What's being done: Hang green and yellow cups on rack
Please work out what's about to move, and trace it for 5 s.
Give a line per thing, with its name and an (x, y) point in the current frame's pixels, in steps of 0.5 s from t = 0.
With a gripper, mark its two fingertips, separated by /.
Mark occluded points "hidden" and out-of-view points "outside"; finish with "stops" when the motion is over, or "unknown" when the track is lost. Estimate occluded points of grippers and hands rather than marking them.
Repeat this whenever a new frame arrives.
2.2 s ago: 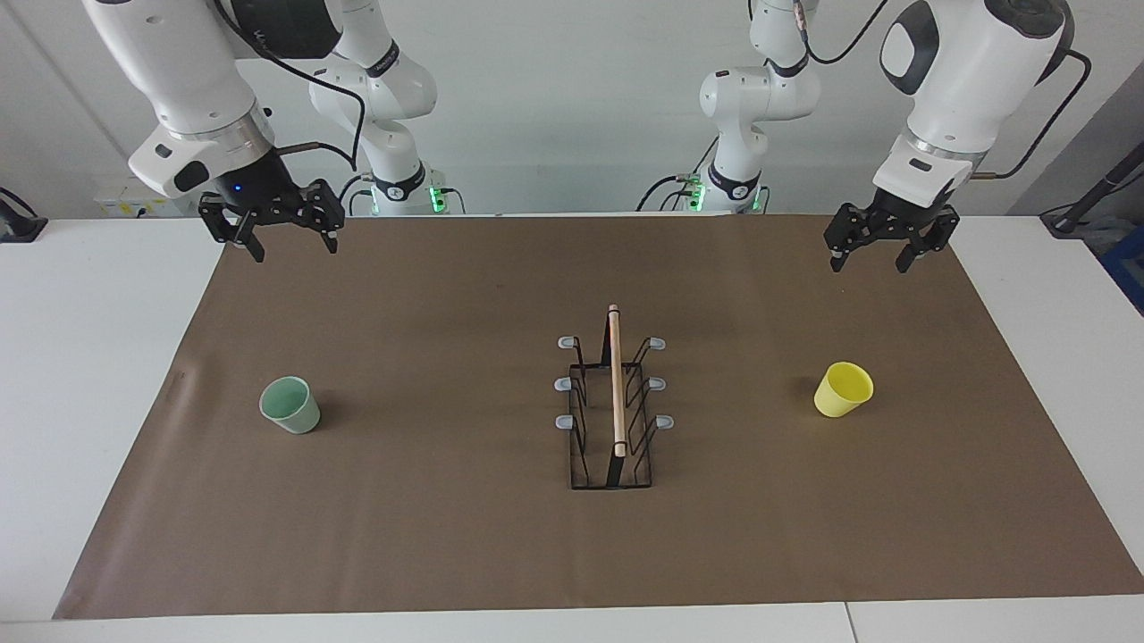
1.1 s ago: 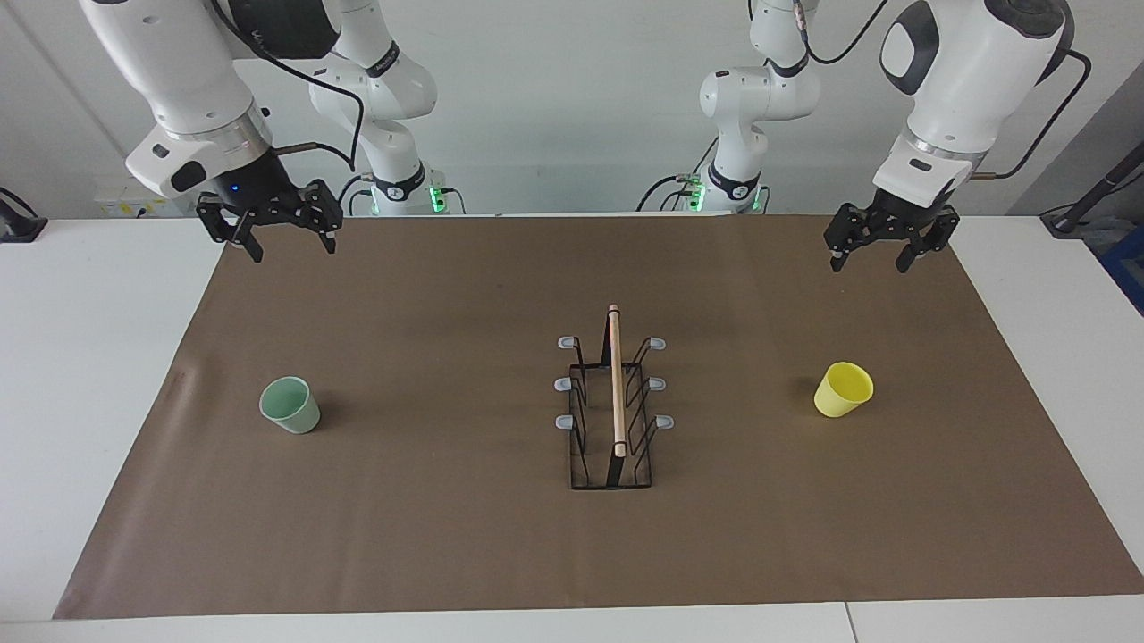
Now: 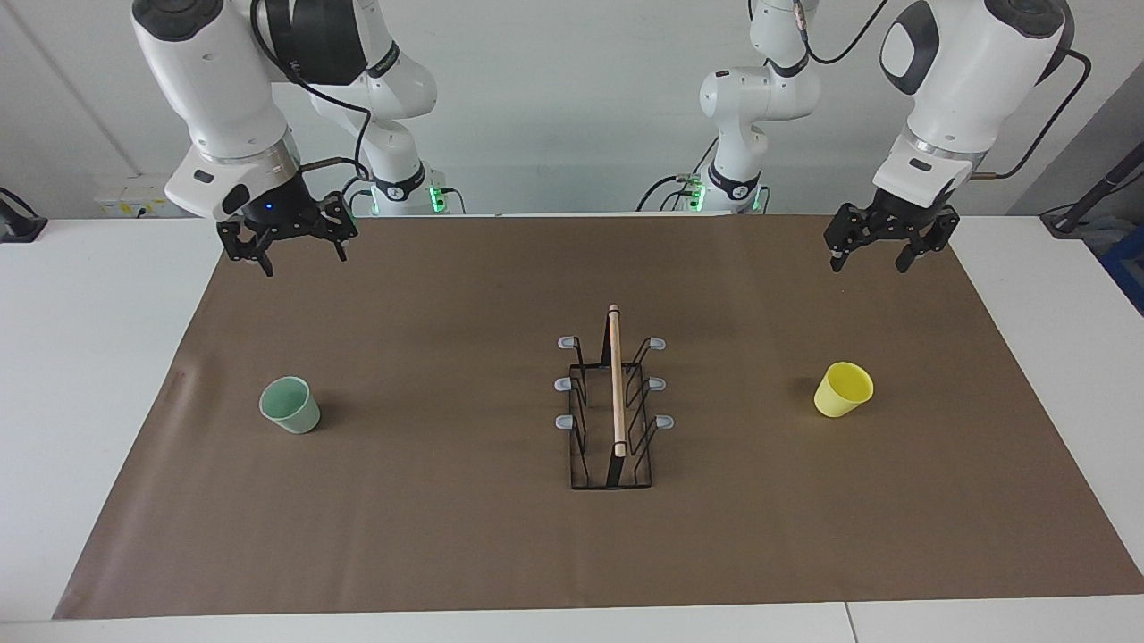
robot's right gripper: (273, 271)/(340, 257) (265, 317)/(326, 290) (304, 365)/(334, 325) (311, 391)/(315, 347) (340, 410)/(329, 368) (358, 422)/(349, 382) (329, 420)/(329, 380) (322, 426)/(316, 387) (307, 431)/(300, 392) (292, 437)/(283, 400) (279, 438)/(271, 407)

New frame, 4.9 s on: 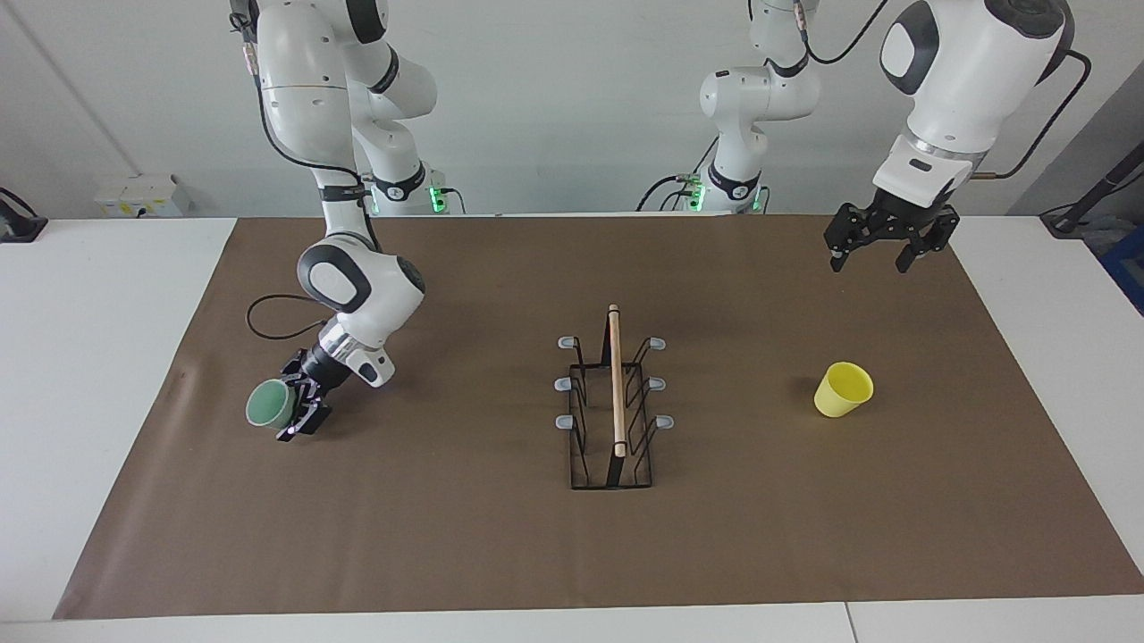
green cup: (275, 405) (272, 407) (280, 402) (291, 389) (316, 371) (350, 356) (394, 336) (435, 320) (486, 315) (551, 320) (573, 331)
robot's right gripper: (283, 439)/(274, 404) (276, 437)/(269, 410) (284, 433)/(283, 405) (298, 417)/(298, 389) (309, 398)/(317, 369) (341, 389)/(356, 359) (380, 363)/(402, 333) (436, 343)/(460, 310) (481, 347)/(508, 313) (556, 352)/(586, 321) (575, 360)/(605, 332)

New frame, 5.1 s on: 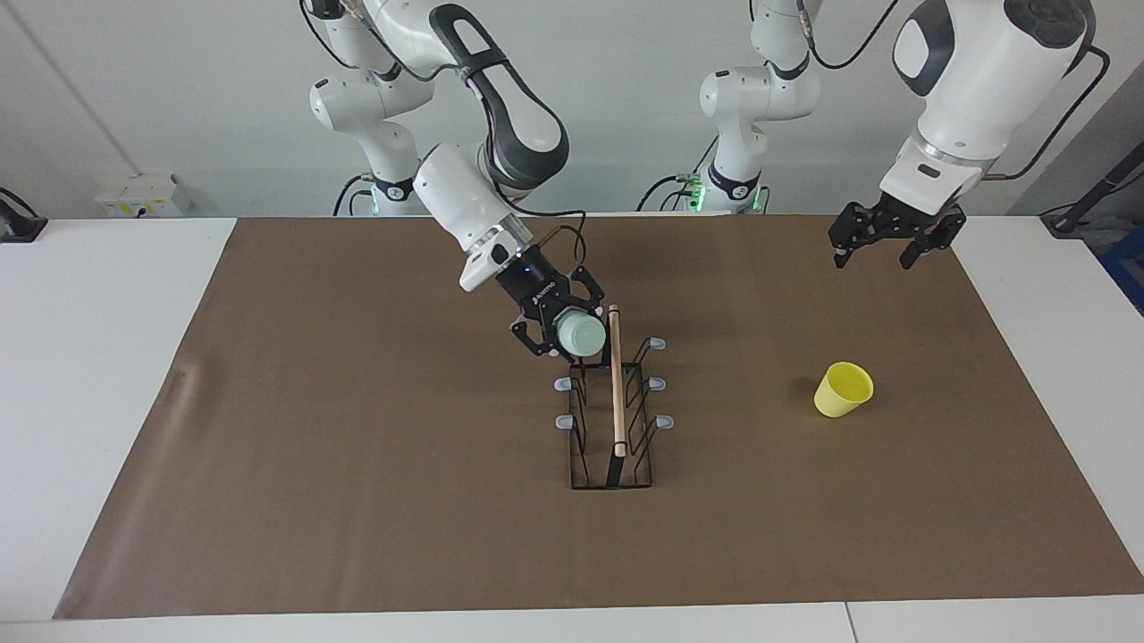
green cup: (576, 332) (566, 336) (563, 339) (567, 347) (571, 359) stops
robot's left gripper: (843, 264)/(904, 264) (863, 334)/(910, 325) (916, 370)/(911, 344) (919, 391)/(881, 354) (918, 385)/(875, 351) (888, 387)/(845, 356) (873, 390)/(829, 359) (870, 397)/(825, 366) (873, 406)/(827, 376) (863, 413)/(817, 384) (853, 417)/(816, 395)
robot's right gripper: (574, 362)/(604, 334) (567, 367)/(595, 340) (565, 370)/(593, 344) (566, 370)/(592, 346) (570, 368)/(610, 330) (555, 383)/(595, 344) (518, 412)/(547, 370) (468, 417)/(481, 373) (444, 391)/(448, 347) (402, 330)/(422, 283) (375, 317)/(411, 270)

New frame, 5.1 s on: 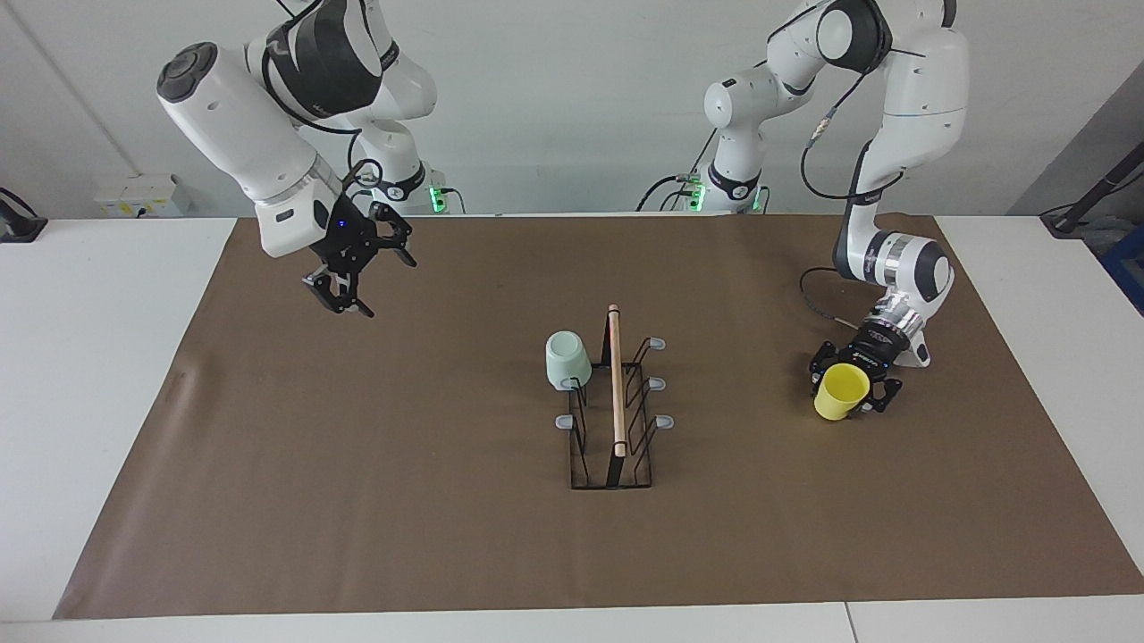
yellow cup: (840, 391) (862, 388) (867, 365) (830, 341) (798, 316) (768, 295) (756, 297) (732, 310) (699, 317) (682, 318) (675, 316)
robot's left gripper: (851, 418)/(817, 397) (875, 416)/(840, 396) (873, 394)/(847, 370) (829, 374)/(813, 344) (814, 341)/(801, 311) (776, 315)/(770, 287) (772, 320)/(766, 291) (745, 339)/(743, 307) (708, 344)/(711, 313) (694, 344)/(699, 313) (686, 342)/(692, 312)
robot's right gripper: (372, 312)/(411, 267) (354, 281)/(406, 245) (328, 272)/(382, 240) (296, 259)/(357, 236) (285, 253)/(350, 238) (277, 271)/(343, 256) stops

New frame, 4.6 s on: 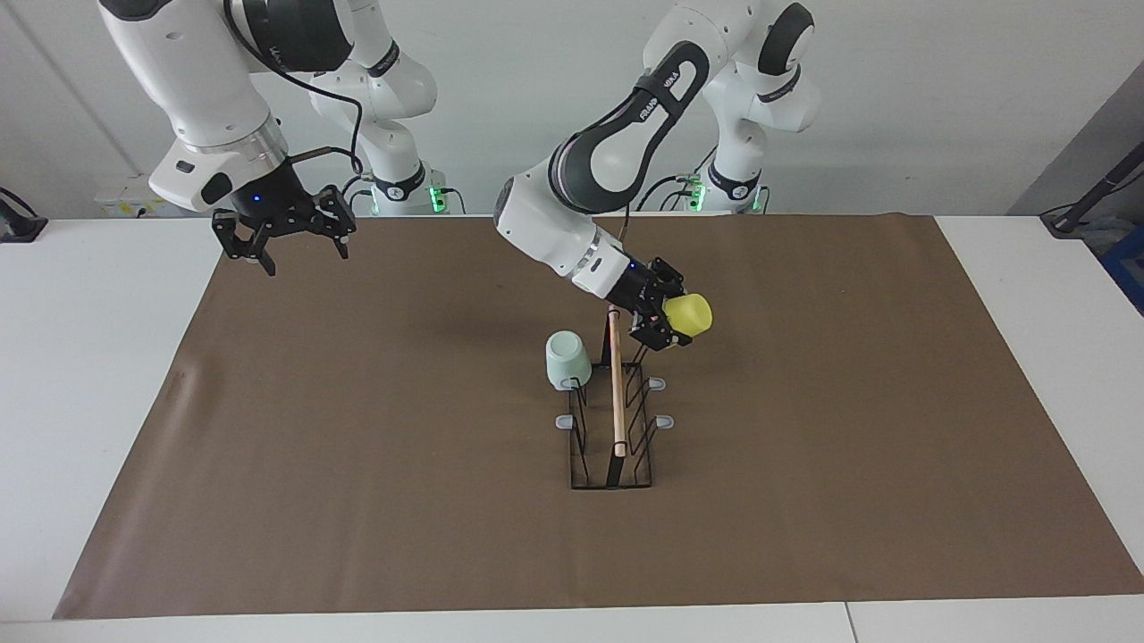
yellow cup: (679, 318) (674, 316) (675, 313) (675, 311) (676, 315) (676, 324) (671, 331) (660, 340) (648, 354) stops
robot's left gripper: (691, 343)/(696, 313) (687, 342)/(692, 312) (700, 335)/(704, 304) (685, 336)/(691, 306) (690, 340)/(696, 309) (694, 351)/(698, 320) (683, 356)/(688, 325) (671, 358)/(679, 317) (670, 356)/(679, 313) (745, 364)/(756, 315) (810, 370)/(835, 327)

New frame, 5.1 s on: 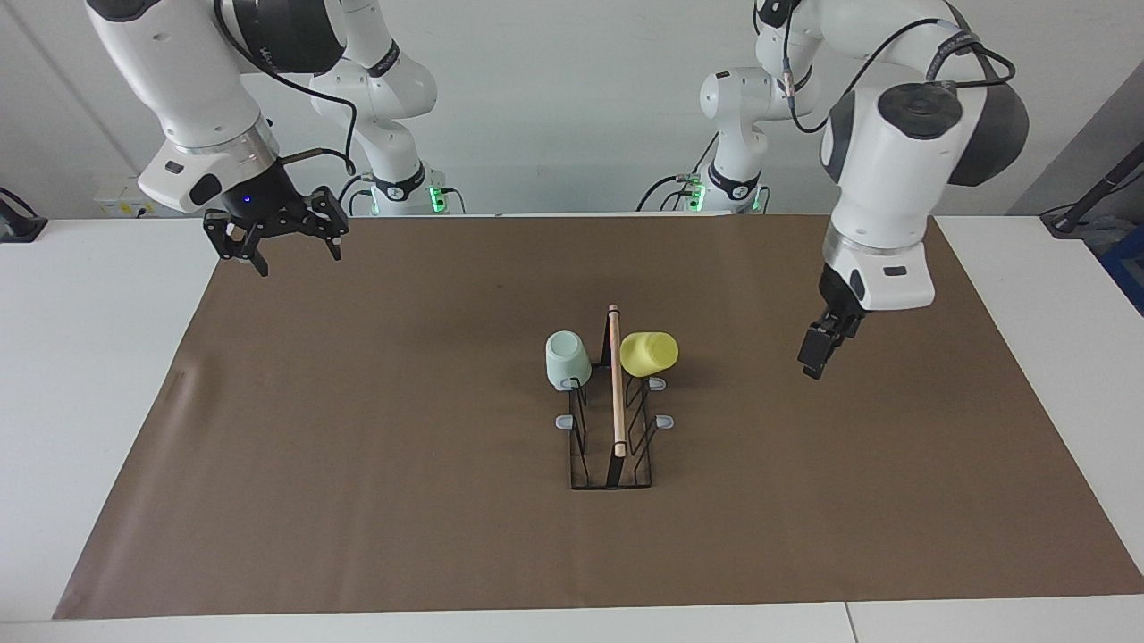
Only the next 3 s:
robot's left gripper: (817, 372)/(848, 334) (859, 335)/(915, 323) (860, 250)/(920, 244) (868, 225)/(927, 222) (854, 228)/(913, 227) stops

